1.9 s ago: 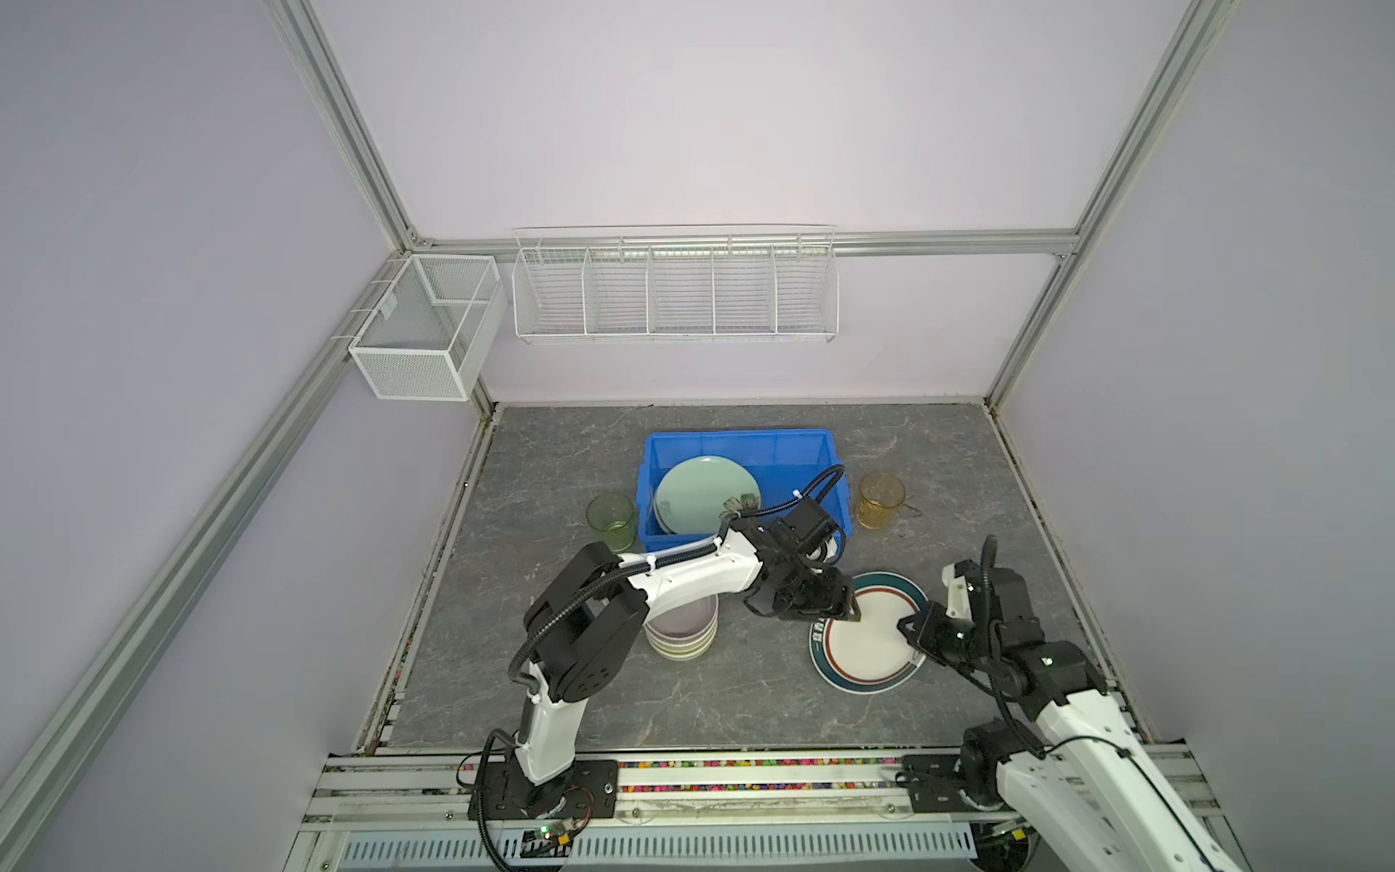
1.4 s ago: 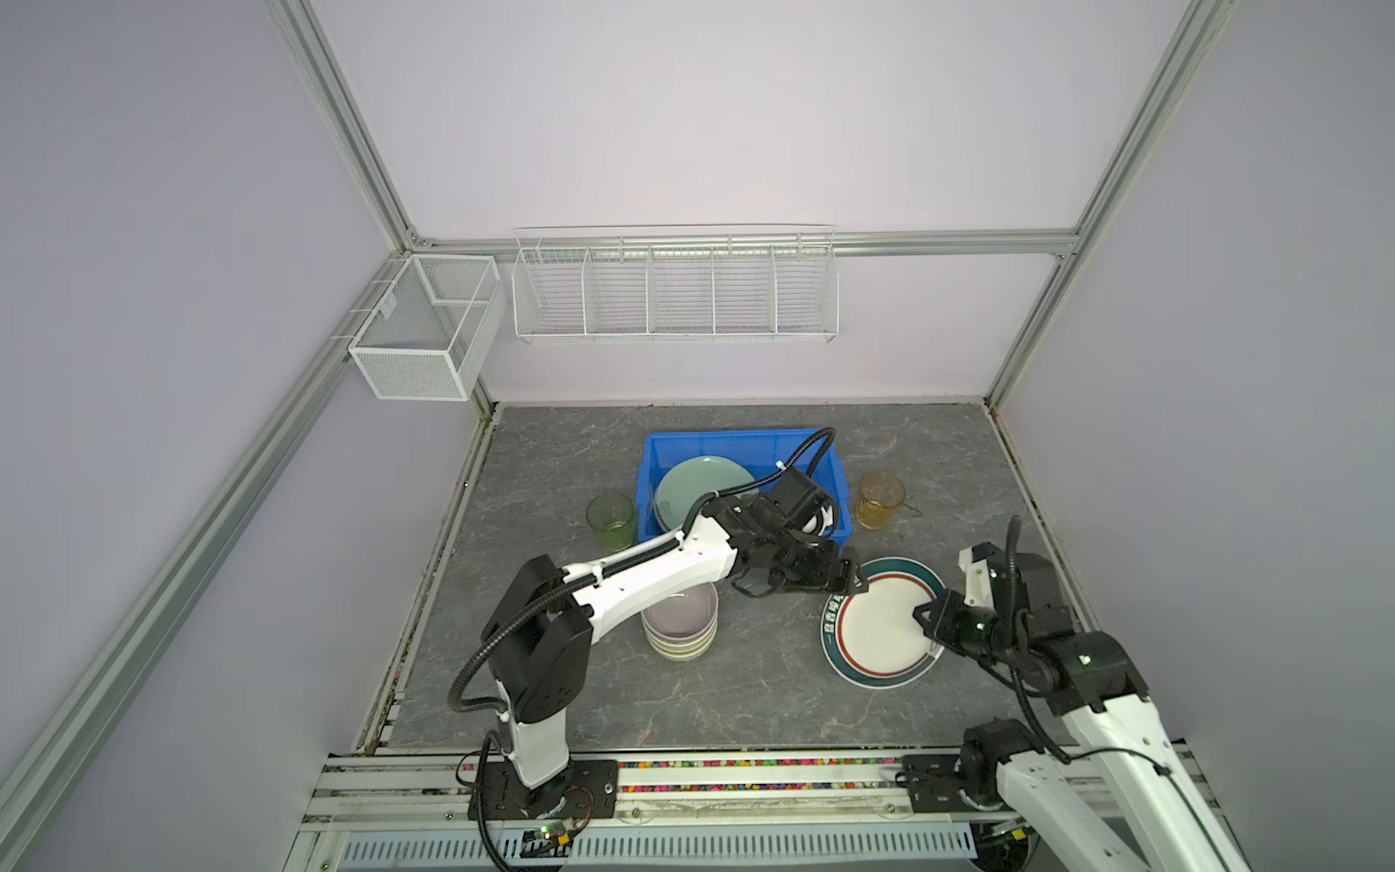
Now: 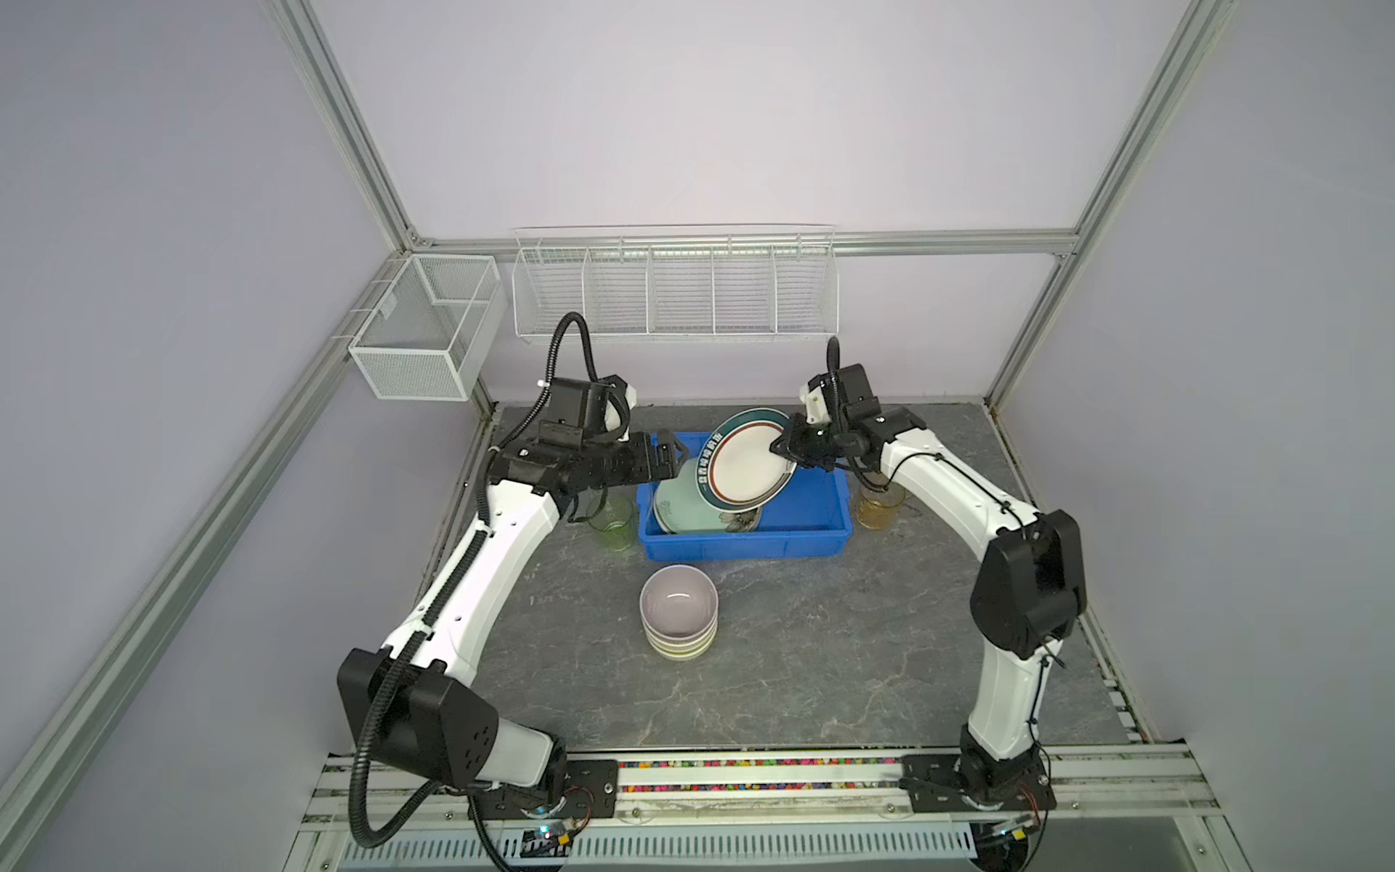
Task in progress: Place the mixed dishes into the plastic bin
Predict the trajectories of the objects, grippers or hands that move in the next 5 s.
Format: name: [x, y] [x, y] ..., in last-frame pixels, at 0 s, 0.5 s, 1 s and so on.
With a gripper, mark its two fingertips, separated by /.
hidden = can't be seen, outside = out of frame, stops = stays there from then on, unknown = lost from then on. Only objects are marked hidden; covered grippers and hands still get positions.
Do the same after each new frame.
white plate with green and red rim: [748, 460] [725, 470] [712, 477] [708, 485] [710, 493] stops
robot's left gripper: [634, 463]/[685, 454] [626, 464]/[676, 453] [629, 471]/[678, 459] [629, 472]/[677, 460] [629, 473]/[678, 461] [630, 478]/[678, 465] [629, 478]/[677, 465] [629, 478]/[677, 466] [628, 482]/[676, 470] [606, 523]/[657, 508] [600, 619]/[651, 606]
robot's right gripper: [771, 447]/[774, 449] [746, 459]/[749, 461] [734, 465]/[738, 467] [725, 471]/[734, 476] [729, 484]/[743, 490] [736, 490]/[752, 496] [744, 493]/[767, 498] [736, 491]/[759, 494] [742, 482]/[768, 485] [744, 512]/[789, 506] [776, 561]/[822, 554]

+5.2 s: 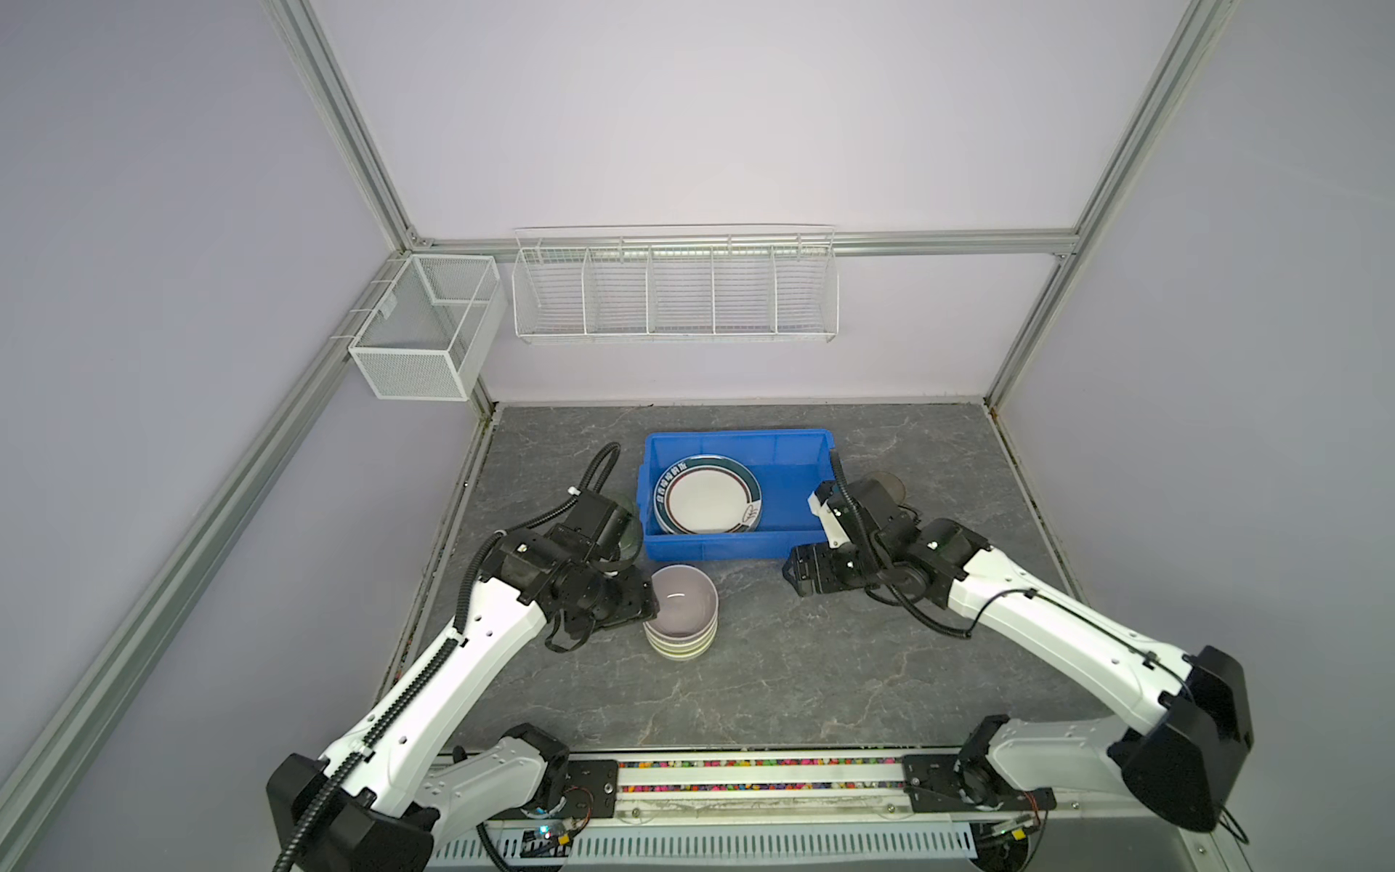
lilac bowl: [678, 602] [678, 602] [678, 602] [678, 601] [678, 600] [678, 597] [684, 580] [721, 557] [738, 543] [742, 542] [749, 538]
robot's left gripper: [610, 621]/[656, 608] [624, 614]/[655, 606] [629, 612]/[651, 607] [632, 608]/[648, 605] [642, 608]/[647, 607] [642, 607]/[644, 606] [645, 587]/[648, 586] [684, 558]/[686, 558] [702, 543]/[704, 543] stops
robot's right gripper: [784, 572]/[830, 566] [797, 576]/[844, 571] [804, 578]/[851, 575] [804, 579]/[852, 575] [803, 580]/[851, 576] [802, 581]/[850, 577] [791, 566]/[837, 562] [772, 534]/[819, 527] [759, 536]/[792, 529] [759, 534]/[778, 529] [772, 534]/[776, 533]

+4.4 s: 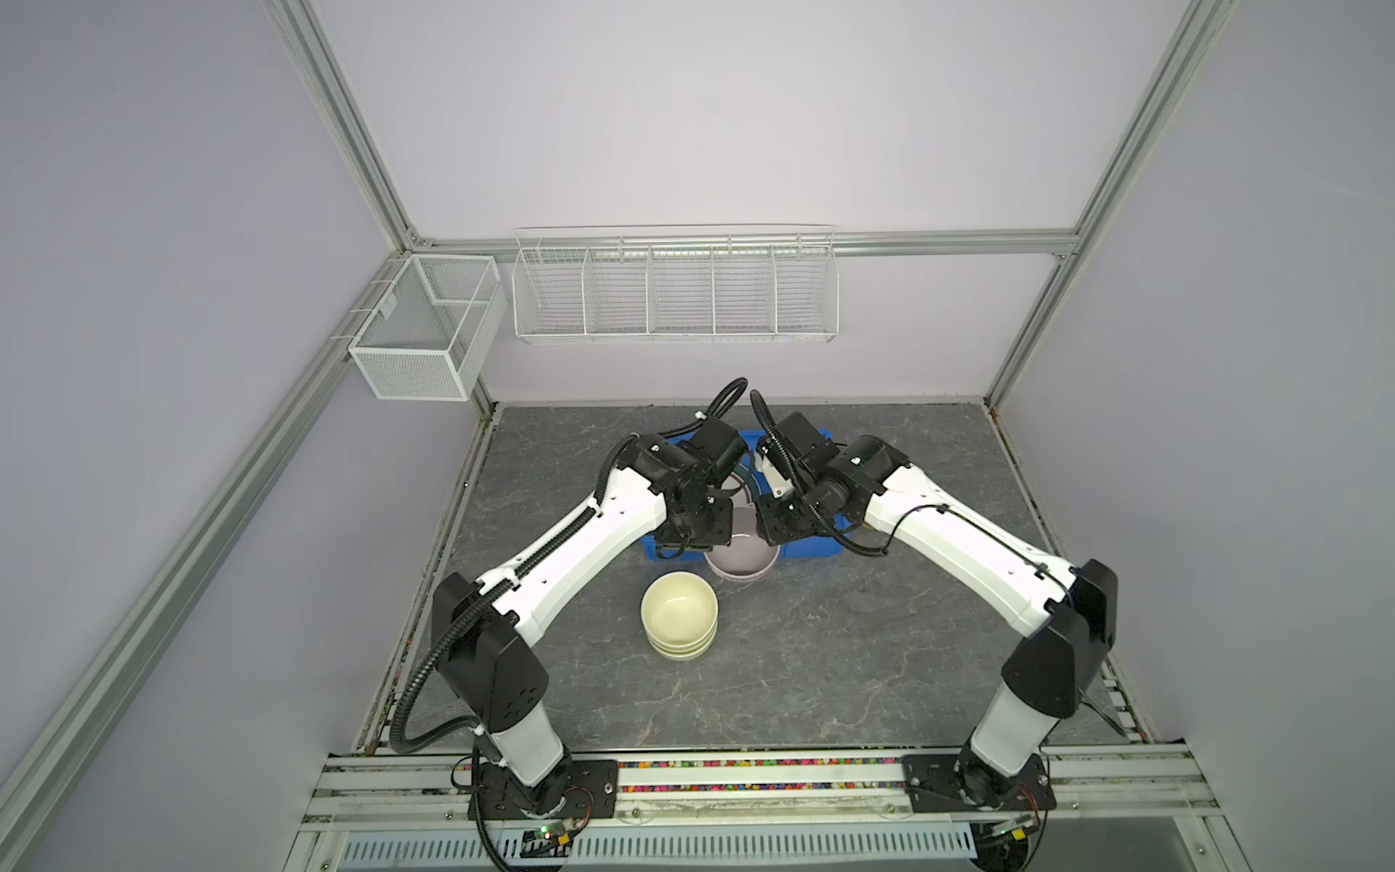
lilac bowl: [741, 543] [748, 539] [755, 535] [769, 522] [790, 498] stops
robot's left gripper: [706, 543]/[708, 543] [707, 543]/[709, 543] [703, 540]/[723, 540] [649, 517]/[703, 508] [625, 509]/[683, 496] [626, 512]/[684, 500] [626, 516]/[684, 504] [627, 523]/[685, 511] [628, 524]/[686, 512] [629, 525]/[687, 512] [616, 539]/[676, 527]
robot's right gripper: [759, 532]/[779, 527] [769, 533]/[774, 531] [775, 536]/[779, 535] [797, 520]/[802, 519] [820, 489]/[824, 489] [816, 492]/[820, 492] [816, 503]/[820, 502] [817, 507]/[822, 507] [816, 506]/[824, 505] [820, 496]/[829, 496] [823, 490]/[834, 490]

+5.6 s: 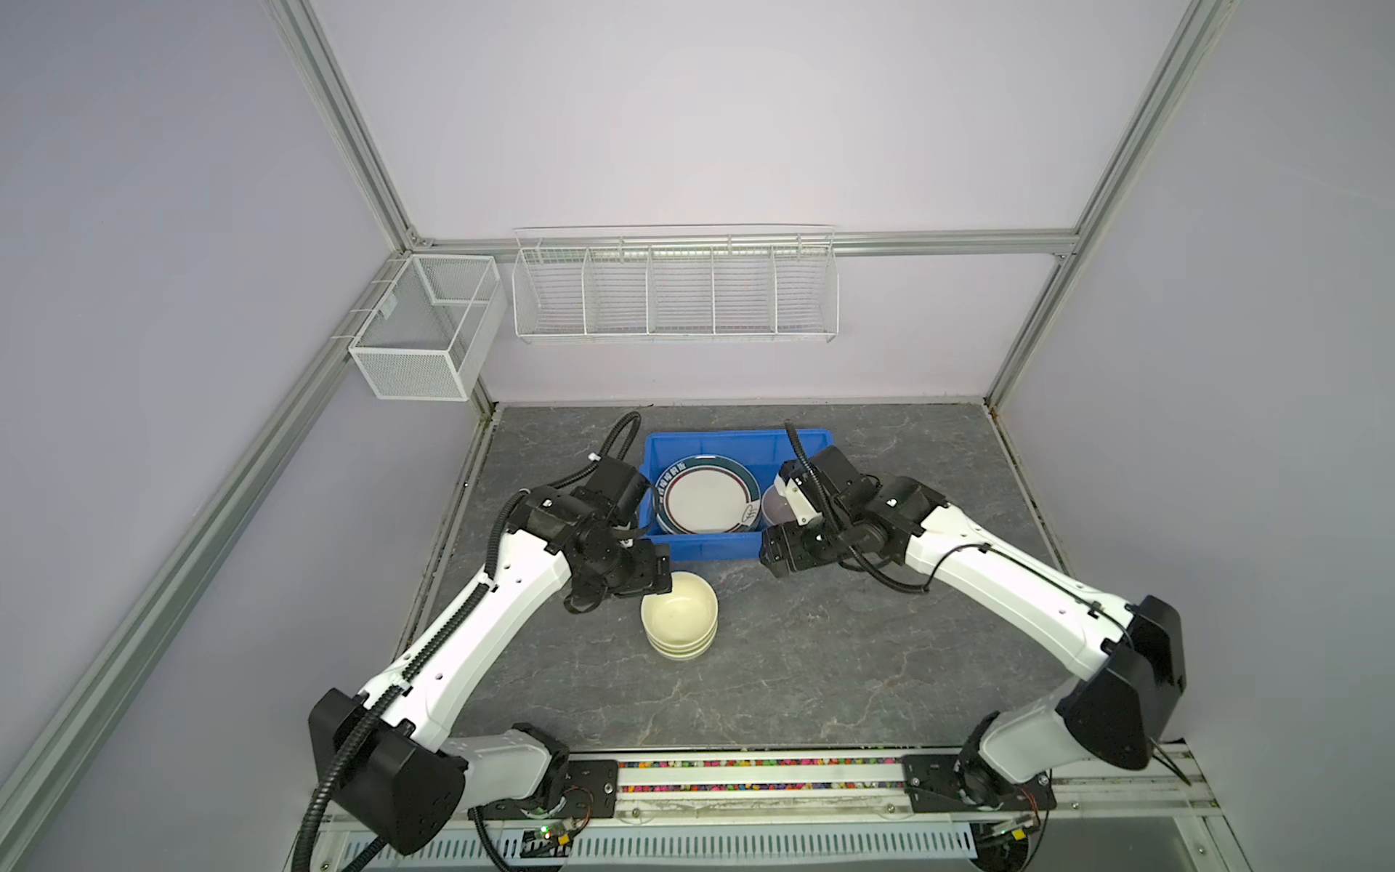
cream bowl: [678, 610] [678, 610] [678, 610] [678, 610] [678, 610] [679, 610] [682, 604] [686, 593] [690, 582] [698, 580] [703, 581]
robot's left gripper: [612, 594]/[669, 585] [623, 620]/[662, 613] [636, 619]/[661, 614] [642, 617]/[656, 614] [643, 622]/[652, 620] [643, 620]/[648, 619] [643, 618]/[645, 618] [647, 605]/[649, 604] [656, 589]/[657, 589] stops
robot's right gripper: [762, 557]/[808, 546] [772, 574]/[818, 563] [771, 568]/[817, 558] [771, 569]/[817, 559] [767, 569]/[813, 559] [766, 568]/[811, 559] [766, 568]/[811, 559] [751, 572]/[796, 559] [713, 583]/[760, 561] [723, 576]/[742, 567] [733, 569]/[737, 567]

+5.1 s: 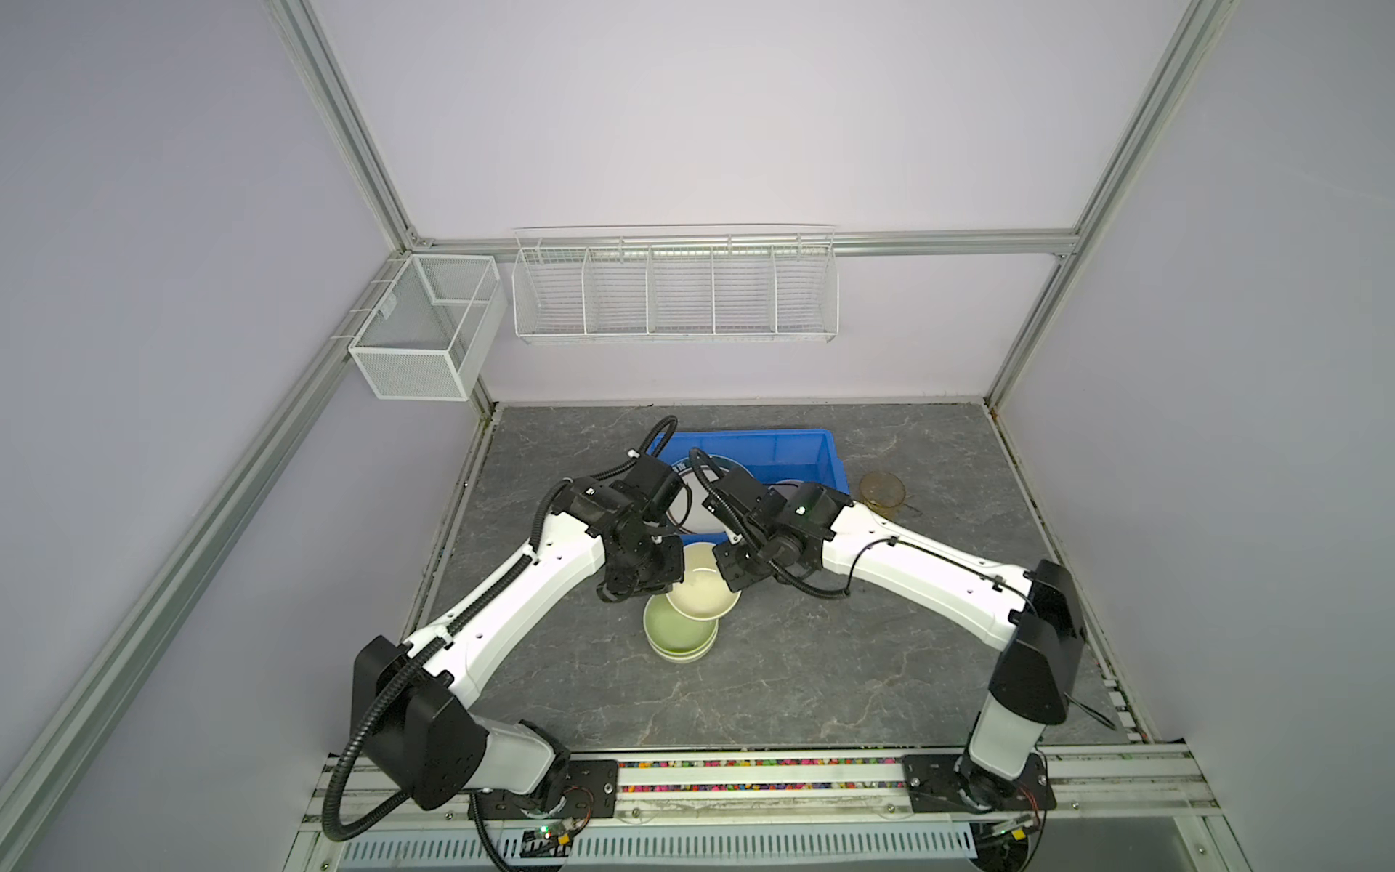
cream bowl: [704, 582] [706, 580] [722, 571] [767, 528] [790, 493] stops
robot's left gripper: [666, 588]/[668, 588] [664, 587]/[675, 585] [646, 573]/[691, 566] [620, 561]/[681, 550] [613, 562]/[675, 549] [614, 563]/[675, 551] [622, 555]/[682, 546] [624, 556]/[683, 547] [624, 556]/[683, 547] [620, 570]/[680, 559] [618, 616]/[673, 609]
robot's right gripper: [733, 568]/[737, 566] [737, 568]/[740, 567] [750, 560]/[754, 558] [799, 521]/[803, 520] [823, 485]/[826, 485] [819, 482]/[823, 482] [819, 485]/[822, 484] [819, 494]/[823, 494] [816, 499]/[828, 499] [817, 466]/[858, 466] [805, 522]/[850, 520]

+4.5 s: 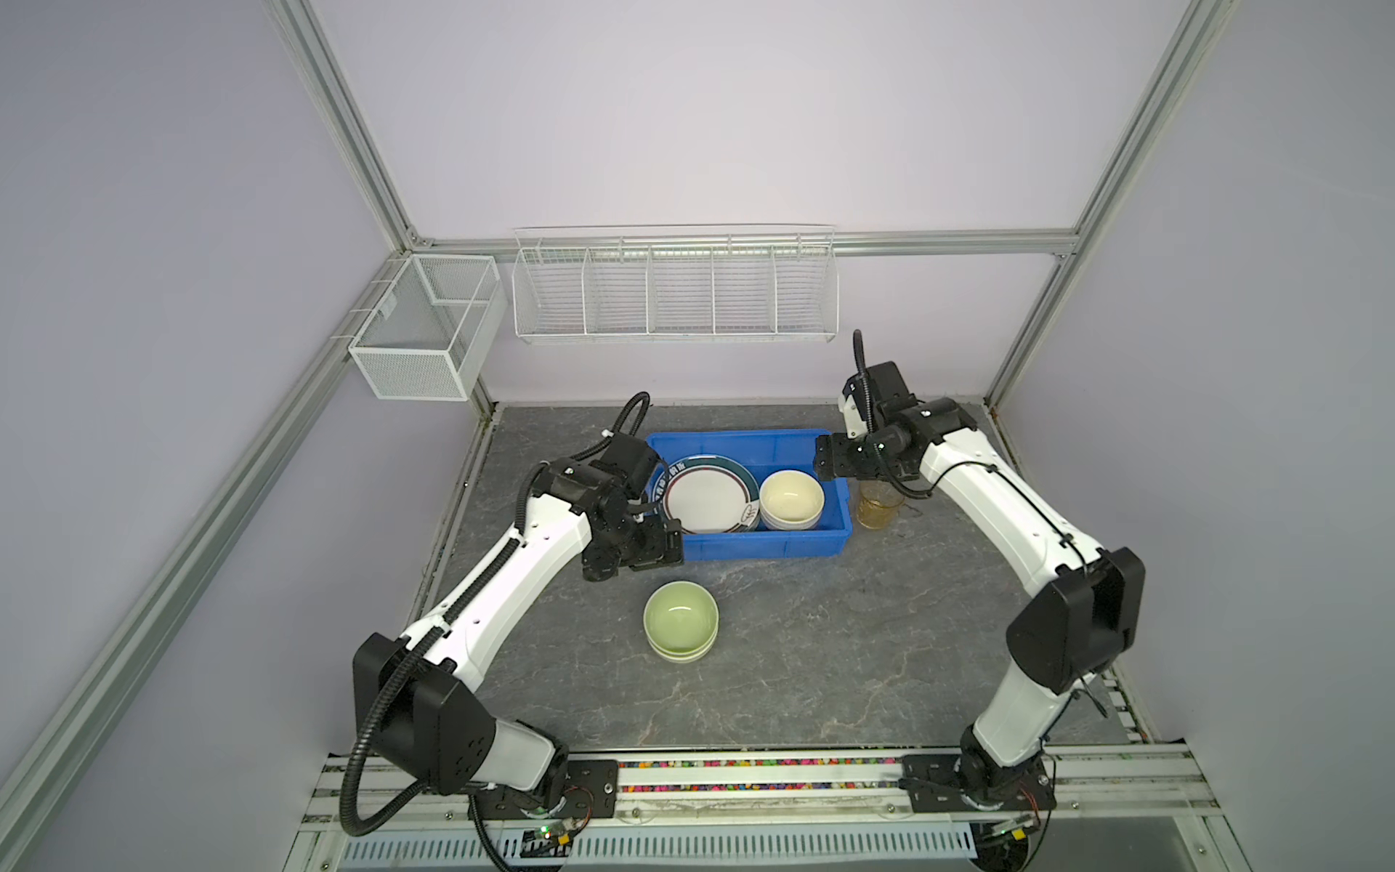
light green bowl: [680, 619] [680, 619] [680, 619] [680, 619] [680, 619] [682, 619] [686, 617] [691, 602] [693, 589] stops
robot's left gripper: [619, 572]/[679, 562] [619, 619]/[674, 612] [633, 625]/[665, 622] [640, 626]/[661, 624] [644, 627]/[659, 626] [646, 628]/[654, 627] [650, 627]/[653, 627] [655, 610]/[657, 610] [659, 595]/[661, 595] stops
robot's right gripper: [815, 467]/[861, 467] [805, 524]/[851, 522] [806, 536]/[853, 536] [816, 537]/[860, 536] [812, 537]/[857, 534] [801, 544]/[848, 541] [787, 544]/[835, 539] [757, 564]/[804, 551] [722, 569]/[766, 552] [714, 573]/[740, 562] [719, 572]/[732, 567]

